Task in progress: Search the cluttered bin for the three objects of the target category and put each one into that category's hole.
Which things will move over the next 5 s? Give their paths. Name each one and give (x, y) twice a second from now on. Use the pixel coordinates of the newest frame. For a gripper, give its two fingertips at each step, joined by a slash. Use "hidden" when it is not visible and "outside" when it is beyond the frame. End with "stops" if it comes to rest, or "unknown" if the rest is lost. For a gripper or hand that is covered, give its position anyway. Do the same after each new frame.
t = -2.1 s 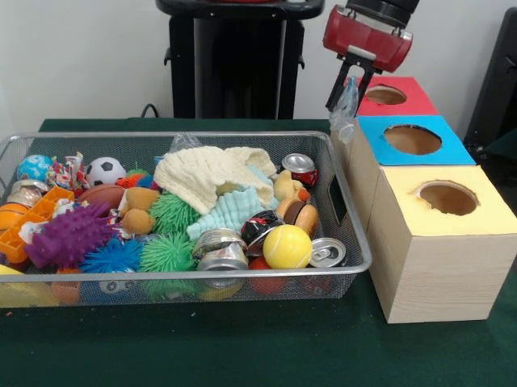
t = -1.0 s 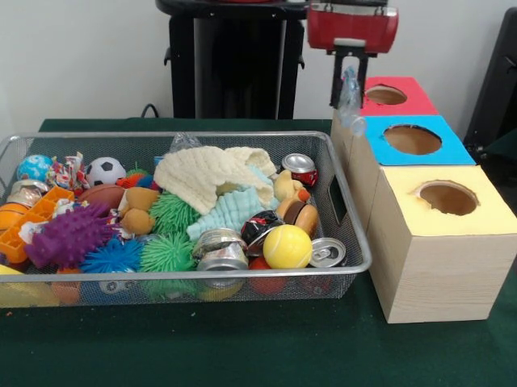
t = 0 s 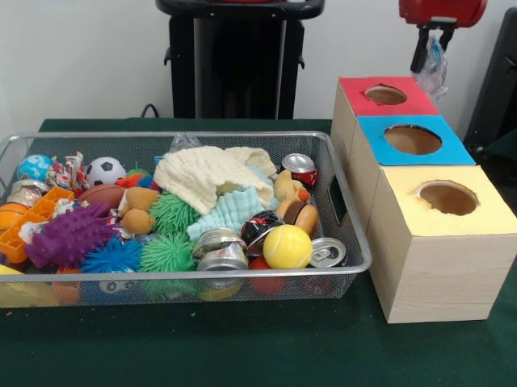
crushed clear plastic bottle: (431, 70) (418, 70) (390, 69) (370, 63) (365, 58) (360, 56) (368, 56) (395, 54) (415, 47) (426, 49) (420, 58)
gripper: (425, 71)/(421, 71) (413, 75)/(410, 75) (384, 71)/(381, 71) (365, 66)/(362, 65) (359, 59)/(357, 59) (354, 58)/(352, 58) (362, 58)/(359, 58) (390, 57)/(388, 57) (411, 49)/(408, 49) (420, 50)/(418, 50) (415, 56)/(412, 55)

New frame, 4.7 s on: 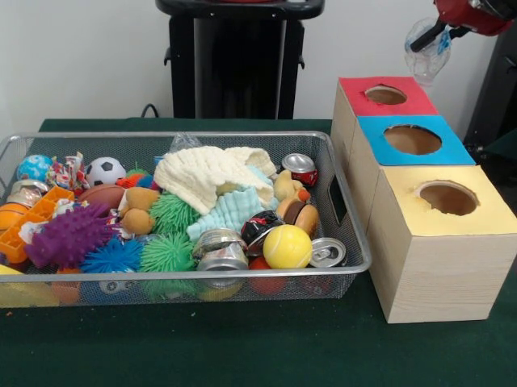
crushed clear plastic bottle: (427, 51) (415, 63) (410, 81) (410, 95) (415, 109) (419, 125) (421, 134) hidden hidden hidden hidden
gripper: (420, 52)/(418, 52) (407, 65)/(405, 65) (397, 86)/(395, 86) (401, 95)/(399, 94) (407, 113)/(404, 113) (414, 130)/(412, 129) (414, 136)/(412, 135) (417, 143)/(400, 140) (416, 143)/(399, 140) (415, 142)/(404, 141) (415, 140)/(415, 140)

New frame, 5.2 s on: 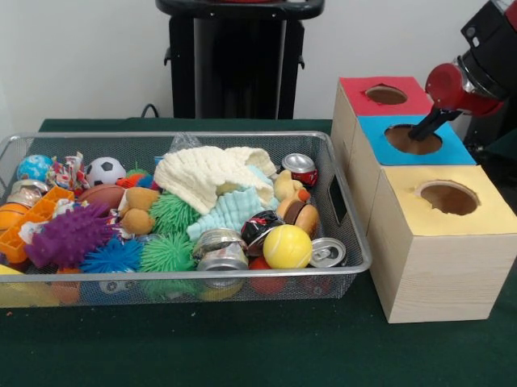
gripper: (415, 138)/(415, 138) (411, 93)/(411, 93) (366, 58)/(366, 58) (336, 88)/(336, 88) (331, 105)/(331, 105) (310, 106)/(310, 106) (284, 116)/(284, 116) (245, 118)/(245, 118) (193, 117)/(193, 117) (184, 112)/(184, 112) (187, 112)/(187, 112)

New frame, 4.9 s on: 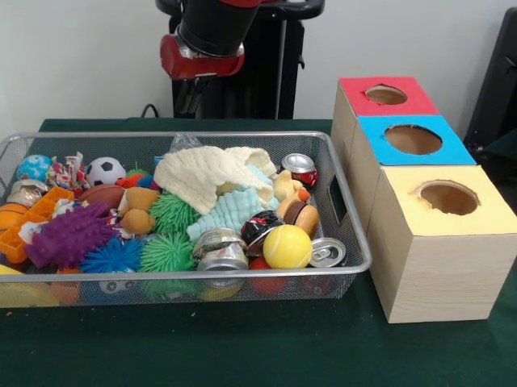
gripper: (186, 112)/(186, 112) (202, 113)/(195, 115) (217, 115)/(194, 121) (214, 119)/(192, 124) (207, 120)/(185, 126) (202, 121)/(181, 126) (205, 126)/(183, 131) (213, 142)/(191, 147) (201, 152)/(179, 157) (178, 171)/(156, 176) (178, 177)/(157, 182)

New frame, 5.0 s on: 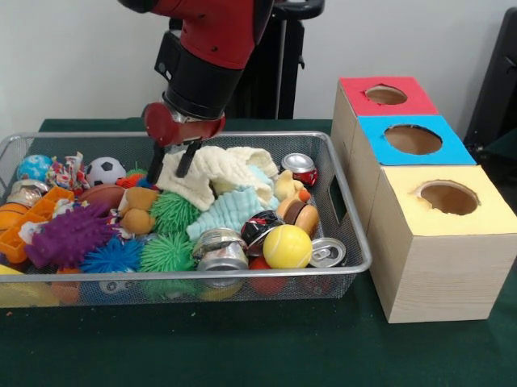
crushed clear bottle with blue label: (179, 156) (180, 153) (180, 152) (180, 152) (171, 156) (163, 162) (160, 167) (162, 164) (162, 159) stops
gripper: (178, 177)/(157, 183) (184, 155)/(164, 161) (202, 123)/(184, 128) (208, 127)/(192, 134) (214, 148)/(200, 156) (213, 169)/(200, 178) (208, 176)/(197, 185) (208, 169)/(195, 177) (203, 159)/(189, 166) (194, 151)/(179, 156) (190, 149)/(174, 154)

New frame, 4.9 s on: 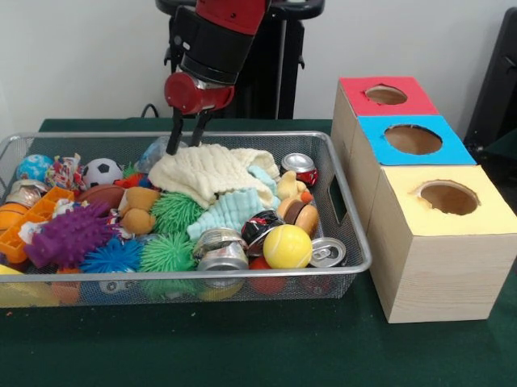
crushed clear bottle with blue label: (160, 157) (159, 159) (158, 162) (154, 167) (144, 167) (130, 163) (118, 162) (103, 164) (103, 161) (108, 164) (110, 168)
small soccer ball: (103, 177) (103, 177) (101, 178) (96, 179) (90, 180) (85, 181) (81, 180) (79, 179) (82, 177) stops
crumpled multicoloured wrapper: (65, 174) (65, 174) (65, 174) (62, 176) (58, 178) (54, 178) (50, 178) (45, 175) (42, 172) stops
gripper: (191, 149)/(176, 154) (182, 150)/(166, 155) (179, 158)/(164, 164) (182, 163)/(167, 169) (171, 161)/(155, 168) (145, 155)/(128, 161) (136, 154)/(119, 159) (110, 155)/(110, 155) (107, 154)/(107, 154) (141, 136)/(141, 136) (174, 119)/(174, 119)

